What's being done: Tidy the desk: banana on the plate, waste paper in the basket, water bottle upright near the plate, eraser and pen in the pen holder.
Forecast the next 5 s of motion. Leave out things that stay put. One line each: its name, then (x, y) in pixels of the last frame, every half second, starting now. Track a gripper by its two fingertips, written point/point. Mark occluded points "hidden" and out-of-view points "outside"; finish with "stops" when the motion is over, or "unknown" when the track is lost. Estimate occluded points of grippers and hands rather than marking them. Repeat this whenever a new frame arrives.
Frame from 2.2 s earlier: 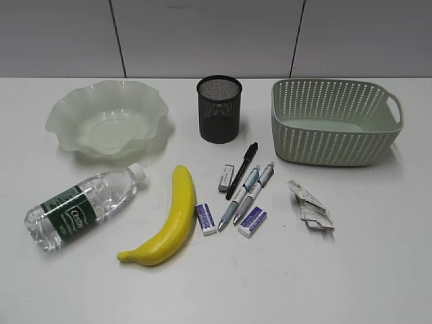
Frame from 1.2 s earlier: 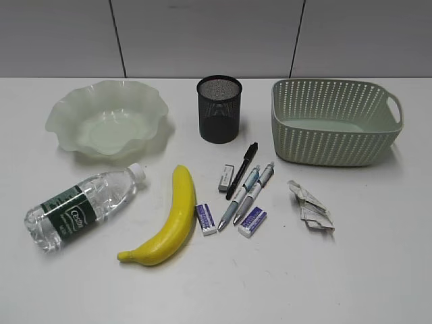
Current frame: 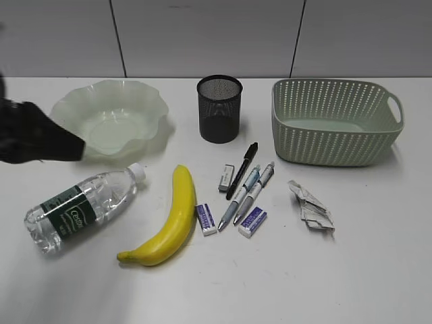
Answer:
yellow banana: (170, 225) (170, 225) (169, 225) (170, 181) (101, 105) (112, 108) (114, 124) (108, 125) stops
robot's left gripper: (67, 152)/(80, 153) (153, 208)/(178, 222) (167, 227)/(184, 236) (174, 196)/(193, 203) (88, 92)/(108, 91) (96, 93)/(123, 88) (40, 42)/(69, 41) outside stops
robot's right gripper: outside outside outside outside outside outside outside outside outside outside (420, 169)/outside

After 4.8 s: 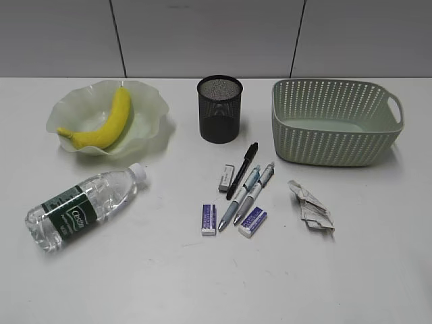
crumpled waste paper: (312, 207) (312, 207) (312, 207) (315, 206) (328, 99) (318, 132) (323, 135) stops
robot's left gripper: outside outside outside outside outside outside outside outside outside outside/(18, 157) (75, 183)/(103, 205)
robot's right gripper: outside (349, 177)/(374, 165) (307, 201)/(333, 189) (306, 212)/(316, 207) (317, 104)/(328, 100) (305, 96)/(336, 86) (351, 120)/(388, 112) outside/(408, 135) outside stops

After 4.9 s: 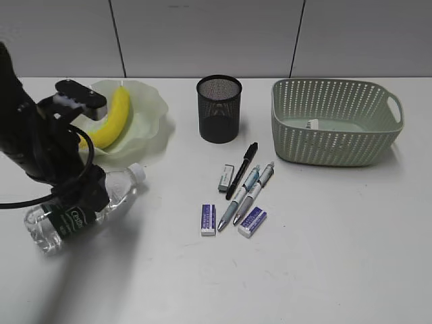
water bottle with green label: (83, 207) (84, 209) (93, 212) (100, 183) (88, 165) (71, 168) (75, 173) (74, 175) (72, 177) stops
robot's left gripper: (70, 184)/(99, 205) (90, 182)/(114, 207) (105, 190)/(124, 210) (132, 191)/(153, 212) (70, 160)/(101, 174) (56, 167)/(90, 173) (54, 159)/(94, 164) (26, 76)/(70, 78) outside outside outside

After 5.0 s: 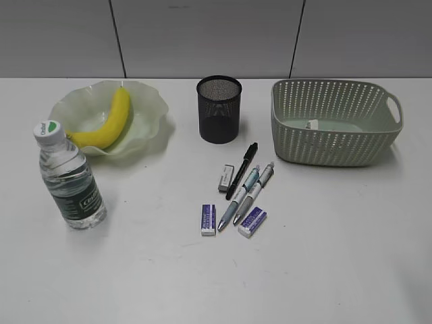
grey and white pen: (254, 193) (254, 193) (254, 193) (258, 196) (261, 199) (260, 199) (255, 195) (246, 160) (233, 105) (219, 50) (216, 63)
robot's right gripper: outside (285, 150)/(321, 161) (255, 173)/(285, 183) (253, 185)/(279, 193) (261, 190)/(287, 195) (250, 192)/(270, 198) (251, 195)/(261, 197) (257, 188)/(263, 189) (232, 92)/(238, 92) (216, 48)/(220, 46) (216, 61)/(222, 59)

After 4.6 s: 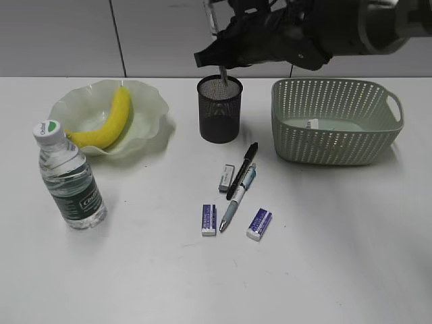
grey and white pen: (217, 39) (216, 70) (215, 100) (215, 100) (215, 100) (215, 100) (215, 100) (215, 100) hidden hidden hidden
robot's left gripper: outside outside outside outside outside outside (68, 106)/(87, 110) (226, 170)/(244, 178) (226, 184)/(248, 195) (225, 209)/(244, 219) (234, 213)/(239, 215)
robot's right gripper: (218, 51)/(223, 50) (214, 64)/(224, 61) (250, 45)/(275, 39) (363, 51)/(388, 42) outside stops

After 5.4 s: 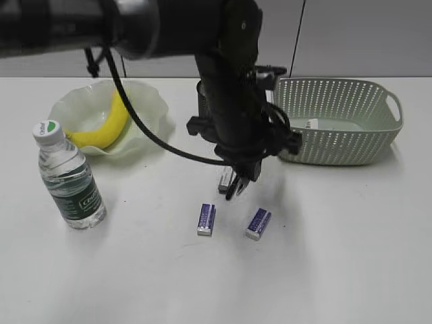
light blue and white pen: (254, 157) (250, 42) (228, 39) (215, 47) (215, 72) (214, 96) stops
robot's left gripper: (246, 177)/(251, 178) (239, 56)/(245, 57) (235, 49)/(240, 49) (220, 68)/(225, 67) (215, 80)/(230, 78) (203, 26)/(226, 24) outside outside stops
robot's right gripper: outside outside outside outside outside outside outside outside (358, 148)/(383, 147) (233, 128)/(266, 140) (234, 145)/(263, 154)

